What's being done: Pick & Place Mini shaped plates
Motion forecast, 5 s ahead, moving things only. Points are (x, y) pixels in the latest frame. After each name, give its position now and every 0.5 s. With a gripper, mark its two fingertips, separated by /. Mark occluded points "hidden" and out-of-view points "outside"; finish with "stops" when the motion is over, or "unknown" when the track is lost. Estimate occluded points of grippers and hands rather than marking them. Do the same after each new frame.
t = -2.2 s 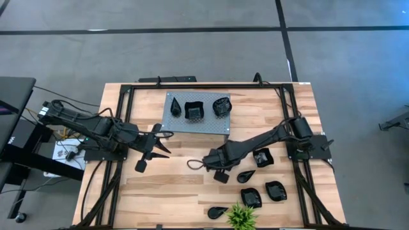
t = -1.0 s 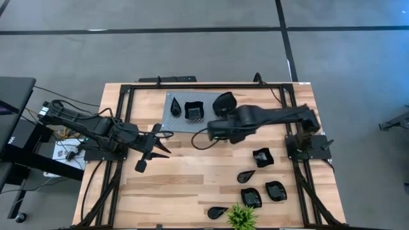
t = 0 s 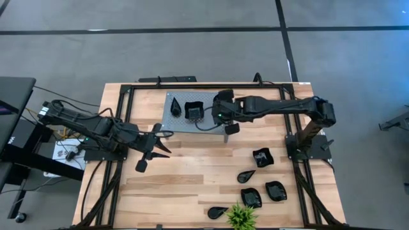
black square mini plate: (263, 157) (263, 157) (263, 157) (263, 157) (263, 157) (264, 157) (265, 157) (265, 157) (265, 156) (261, 155) (228, 149)
robot's right gripper: (221, 112)/(221, 111) (220, 115)/(220, 113) (222, 133)/(222, 129) (251, 159)/(252, 156) (254, 163)/(256, 161) (253, 161)/(255, 159) (255, 157)/(257, 155) (254, 159)/(256, 157) (257, 160)/(260, 158) (258, 159)/(258, 159) (224, 158)/(225, 158)

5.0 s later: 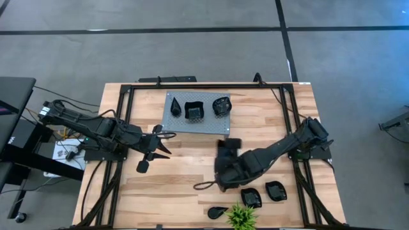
black square mini plate: (228, 149) (200, 108) (197, 105) (194, 107) stops
black teardrop mini plate: hidden (245, 176) (245, 176) (245, 176) (245, 176) hidden hidden hidden hidden hidden (204, 168)
robot's right gripper: (224, 158)/(225, 158) (198, 119)/(198, 119) (197, 113)/(197, 112) (194, 119)/(194, 114) (223, 149)/(224, 144) (250, 173)/(252, 168) (242, 177)/(244, 173) (242, 174)/(243, 169) (242, 175)/(243, 171) (242, 171)/(242, 171) (222, 169)/(222, 169)

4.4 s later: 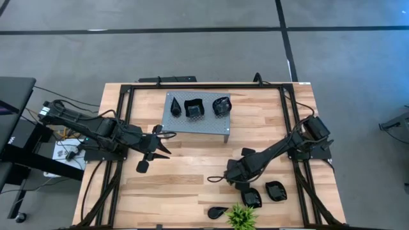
black teardrop mini plate: hidden hidden (197, 159) (200, 157) (204, 165) (204, 164) (203, 163) (202, 163) (202, 164) (196, 160) (184, 132)
robot's left gripper: (171, 154)/(170, 158) (170, 150)/(169, 153) (173, 171)/(171, 174) (191, 166)/(190, 169) (193, 170)/(191, 172) (195, 168)/(194, 169) (196, 165)/(195, 167) (195, 167)/(195, 167) (194, 169)/(194, 170) (193, 166)/(193, 166) (178, 129)/(178, 129)
robot's right gripper: (242, 172)/(242, 170) (230, 172)/(230, 172) (196, 155)/(197, 155) (200, 154)/(200, 154) (204, 162)/(204, 162) (203, 161)/(203, 161) (202, 160)/(202, 160) (200, 159)/(201, 157) (198, 154)/(200, 151) (208, 152)/(209, 149) (228, 169)/(227, 164)

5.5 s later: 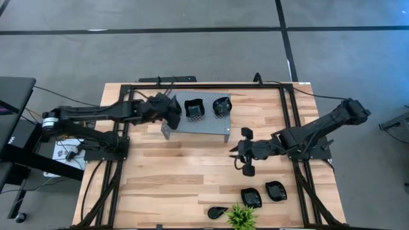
black teardrop mini plate: (217, 212) (217, 212) (217, 212) (217, 212) (217, 212) (217, 212) (217, 212) (217, 212) (217, 211) (214, 200) (207, 175)
robot's left gripper: (175, 109)/(175, 109) (179, 107)/(179, 107) (179, 109)/(180, 109) (179, 110)/(182, 112) (186, 148)/(186, 151) (184, 153)/(184, 156) (184, 151)/(184, 154) (181, 151)/(181, 154) (182, 151)/(182, 154) (182, 151)/(182, 154) (183, 167)/(181, 171)
robot's right gripper: (229, 156)/(229, 152) (230, 157)/(229, 153) (228, 150)/(228, 146) (228, 151)/(227, 147) (221, 147)/(221, 143) (207, 179)/(206, 175) (214, 206)/(213, 202) (217, 208)/(217, 204) (218, 209)/(218, 205) (215, 204)/(215, 203) (205, 169)/(205, 169)

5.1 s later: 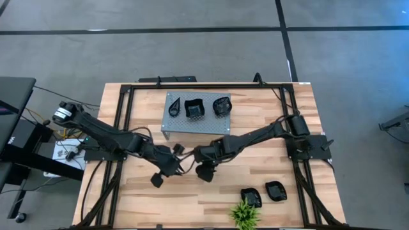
black teardrop mini plate: (205, 170) (205, 169) (204, 169) (199, 168) (196, 167) (196, 167) (196, 168) (196, 169) (195, 169) (188, 170) (176, 165)
robot's left gripper: (183, 171)/(181, 174) (196, 173)/(192, 178) (194, 176)/(191, 179) (187, 177)/(185, 181) (192, 170)/(190, 173) (190, 171)/(188, 174) (189, 172)/(189, 173) (189, 174)/(189, 174) (189, 174)/(189, 174) (187, 179)/(187, 180) (171, 174)/(171, 175)
robot's right gripper: (204, 167)/(204, 166) (204, 165)/(204, 165) (204, 165)/(204, 165) (199, 164)/(199, 164) (196, 163)/(196, 163) (197, 163)/(197, 163) (196, 164)/(197, 164) (196, 165)/(197, 162) (194, 165)/(196, 162) (193, 164)/(196, 158) (196, 169)/(198, 163)

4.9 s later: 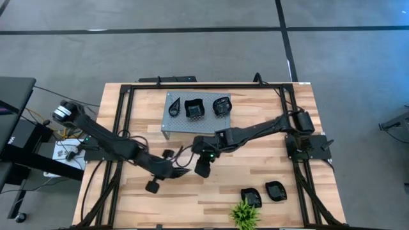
black teardrop mini plate: (180, 172) (170, 139) (173, 110) (174, 105) stops
robot's left gripper: (175, 178)/(175, 178) (165, 133)/(165, 134) (171, 111)/(171, 111) (177, 111)/(177, 111) (175, 111)/(176, 112) (178, 116)/(179, 119) (178, 125)/(179, 128) (178, 120)/(179, 123) stops
robot's right gripper: (195, 168)/(198, 162) (196, 170)/(198, 165) (194, 168)/(196, 162) (194, 168)/(195, 162) (194, 168)/(195, 162) (193, 167)/(194, 162) (221, 168)/(223, 164) (252, 185)/(256, 181) (263, 194)/(267, 192) (268, 202)/(272, 200) (270, 199)/(273, 196)

